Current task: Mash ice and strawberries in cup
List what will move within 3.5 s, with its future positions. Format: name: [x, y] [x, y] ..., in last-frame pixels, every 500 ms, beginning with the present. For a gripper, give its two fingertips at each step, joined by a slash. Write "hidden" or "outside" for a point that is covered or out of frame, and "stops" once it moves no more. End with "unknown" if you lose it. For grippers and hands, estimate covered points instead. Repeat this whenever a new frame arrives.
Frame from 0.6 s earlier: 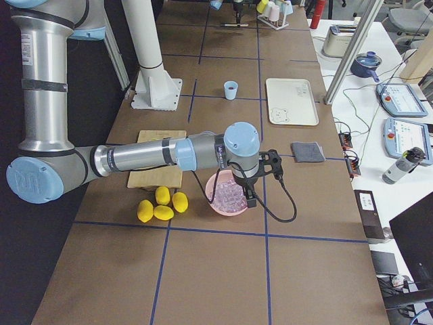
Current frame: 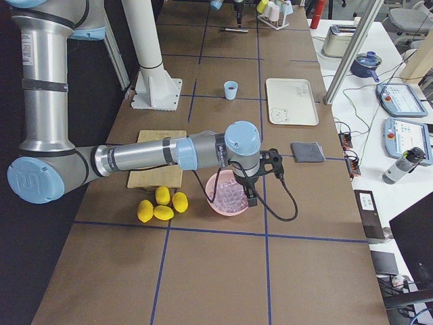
robot's left gripper: [239, 25]/[239, 28] [241, 20]/[240, 27] [242, 11]/[240, 17] outside/[238, 2] outside stops
robot's right gripper: [246, 178]/[251, 201] [246, 178]/[252, 201] [248, 181]/[254, 204] [247, 181]/[254, 204] [247, 183]/[253, 206] [244, 190]/[249, 214] [240, 205]/[242, 229] [239, 207]/[241, 232]

